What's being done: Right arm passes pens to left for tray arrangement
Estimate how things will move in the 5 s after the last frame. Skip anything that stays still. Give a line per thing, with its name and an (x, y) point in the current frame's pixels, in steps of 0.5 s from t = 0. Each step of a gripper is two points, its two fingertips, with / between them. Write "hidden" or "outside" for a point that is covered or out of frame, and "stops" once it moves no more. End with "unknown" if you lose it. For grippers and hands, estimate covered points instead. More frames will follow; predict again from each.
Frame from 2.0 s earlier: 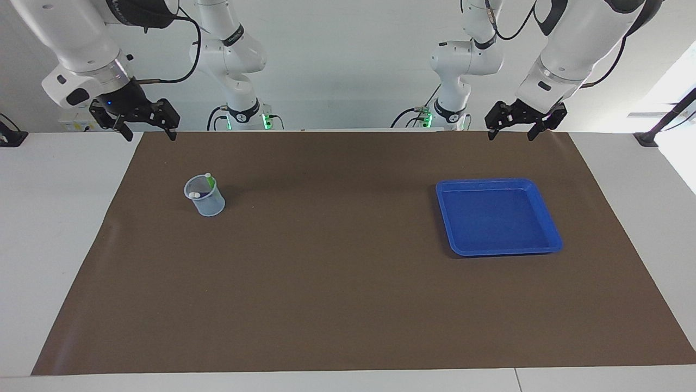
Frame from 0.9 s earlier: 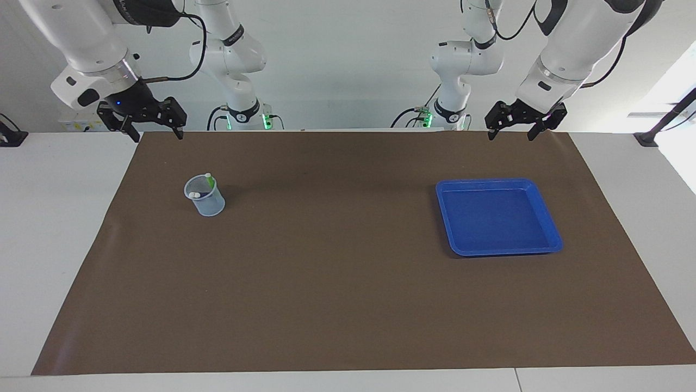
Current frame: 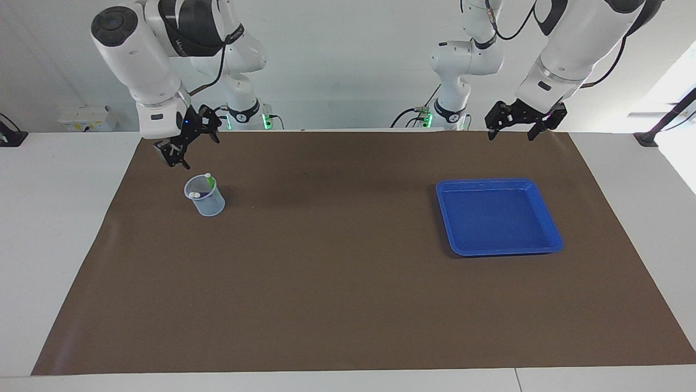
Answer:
green pen: (211, 192) (211, 192) (211, 192) (211, 192) (211, 192) (211, 192) (214, 190) (216, 178) (245, 160) (339, 160) (385, 158)
robot's left gripper: (493, 137)/(529, 137) (493, 137)/(529, 137) (493, 137)/(529, 137) (493, 137)/(529, 137) (493, 137)/(529, 137) (493, 137)/(529, 137) (493, 137)/(529, 137) (493, 137)/(529, 137) (491, 138)/(526, 136) (480, 145)/(495, 132) (460, 168)/(456, 144)
robot's right gripper: (188, 166)/(215, 143) (201, 171)/(217, 148) (199, 173)/(218, 161) (201, 180)/(217, 170) (204, 180)/(217, 172) (204, 181)/(216, 175) (210, 180)/(215, 178) (198, 171)/(204, 168) (258, 149)/(264, 147) (339, 150)/(344, 149) (374, 142)/(378, 141)

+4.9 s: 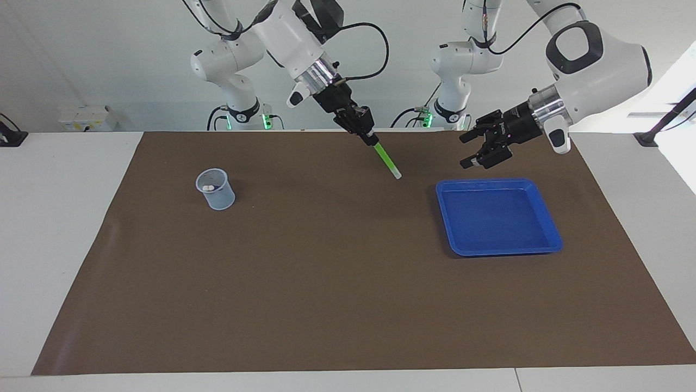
green pen: (385, 158) (385, 157) (385, 156) (384, 156) (384, 157) (383, 157) (382, 156) (382, 156) (395, 163) (437, 173) (469, 196)
robot's left gripper: (464, 164)/(463, 141) (442, 173)/(438, 147) (411, 173)/(409, 149) (388, 172)/(388, 150) (386, 170)/(387, 154) (381, 169)/(381, 157) (382, 168)/(382, 160) (382, 165)/(382, 161) (390, 170)/(390, 165) (439, 180)/(441, 177) (477, 204)/(481, 202)
robot's right gripper: (373, 144)/(377, 144) (373, 141)/(377, 141) (372, 142)/(376, 142) (372, 142)/(375, 142) (371, 142)/(375, 142) (371, 142)/(375, 142) (371, 142)/(375, 142) (369, 144)/(373, 144) (348, 137)/(369, 139) (279, 147)/(309, 141) (216, 163)/(244, 142)

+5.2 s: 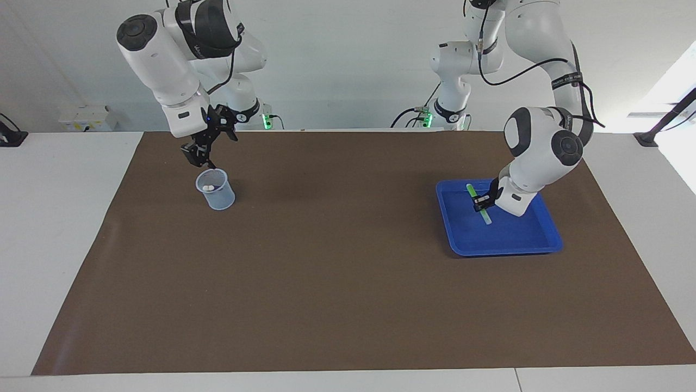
green pen: (478, 204) (465, 215) (467, 217) stops
purple pen: (219, 195) (219, 195) (219, 195) (219, 195) (219, 195) (219, 195) (218, 192) (215, 182) (209, 148) (253, 150) (335, 154)
robot's left gripper: (477, 210)/(482, 208) (462, 221)/(467, 220) (466, 224)/(471, 223) (464, 224)/(474, 222) (458, 223)/(485, 218) (470, 196)/(498, 191) (477, 173)/(505, 165) (462, 158)/(489, 150) (464, 160)/(489, 152) (435, 146)/(455, 134) (413, 135)/(421, 114)
robot's right gripper: (214, 167)/(235, 141) (210, 184)/(214, 156) (213, 201)/(215, 180) (211, 196)/(213, 178) (213, 194)/(214, 181) (213, 192)/(214, 184) (213, 189)/(213, 183) (209, 175)/(210, 170) (201, 144)/(204, 138) (240, 143)/(245, 139) (325, 145)/(331, 143)

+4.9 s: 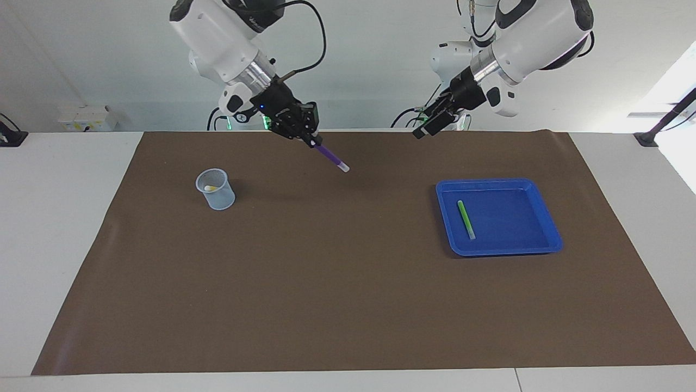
purple pen: (329, 155) (377, 152) (388, 145) (388, 145) (389, 144) (388, 144) (388, 144) (388, 143) (403, 150) (429, 157) (474, 173)
robot's left gripper: (416, 135)/(425, 115) (398, 139)/(397, 113) (403, 152)/(397, 128) (402, 160)/(395, 137) (394, 157)/(388, 134) (389, 154)/(385, 138) (385, 151)/(383, 142) (384, 149)/(383, 144) (410, 159)/(408, 155) (450, 167)/(450, 164) (479, 181)/(481, 179)
robot's right gripper: (318, 145)/(323, 143) (363, 138)/(367, 138) (374, 132)/(378, 132) (373, 132)/(378, 132) (375, 130)/(379, 130) (375, 131)/(379, 130) (374, 131)/(379, 130) (374, 131)/(378, 131) (360, 127)/(378, 126) (294, 139)/(326, 134) (214, 161)/(247, 155)

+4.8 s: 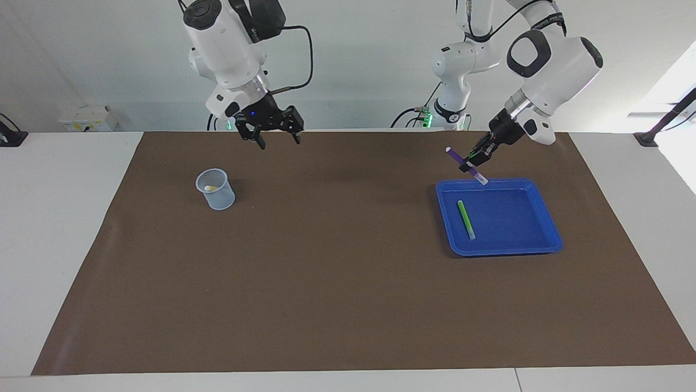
purple pen: (467, 166) (487, 185) (499, 204) (495, 216) (493, 218) stops
yellow pen: (215, 193) (215, 193) (215, 193) (215, 193) (215, 193) (215, 193) (215, 193) (214, 185) (207, 165) (245, 151) (338, 153)
robot's left gripper: (470, 174)/(472, 172) (488, 192)/(491, 190) (498, 207)/(503, 206) (490, 218)/(495, 218) (490, 218)/(497, 218) (484, 217)/(509, 215) (487, 204)/(514, 202) (452, 170)/(478, 162) (428, 142)/(453, 133) (416, 136)/(438, 125) (413, 136)/(428, 121)
robot's right gripper: (242, 154)/(275, 149) (192, 176)/(221, 169) (191, 188)/(213, 183) (195, 188)/(211, 185) (197, 193)/(213, 189) (199, 193)/(215, 190) (203, 192)/(217, 190) (207, 191)/(213, 190) (193, 163)/(200, 161) (244, 149)/(250, 147) (324, 153)/(329, 153)

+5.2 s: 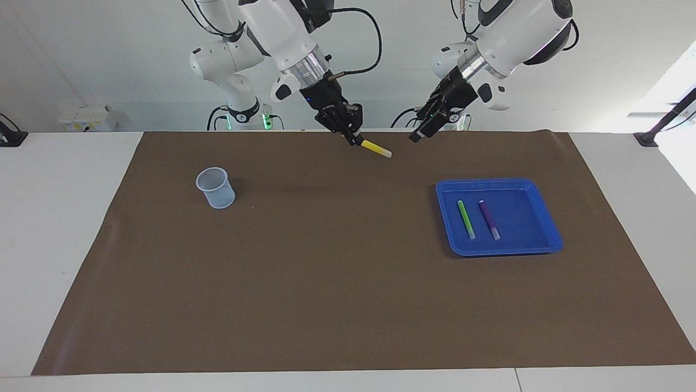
yellow pen: (372, 147) (399, 137) (399, 135) (398, 135) (398, 135) (397, 135) (396, 137) (396, 137) (402, 139) (433, 146) (487, 172)
robot's left gripper: (413, 139)/(419, 118) (417, 147)/(409, 120) (411, 143)/(401, 116) (403, 149)/(393, 124) (399, 149)/(391, 129) (397, 147)/(392, 134) (395, 143)/(393, 139) (395, 144)/(394, 139) (402, 146)/(400, 142) (432, 153)/(431, 149) (491, 177)/(494, 175)
robot's right gripper: (356, 144)/(361, 143) (381, 132)/(386, 132) (381, 129)/(385, 129) (380, 130)/(385, 130) (380, 130)/(384, 130) (380, 130)/(384, 130) (379, 131)/(383, 131) (379, 131)/(383, 131) (369, 131)/(387, 130) (312, 151)/(339, 150) (207, 161)/(239, 163)

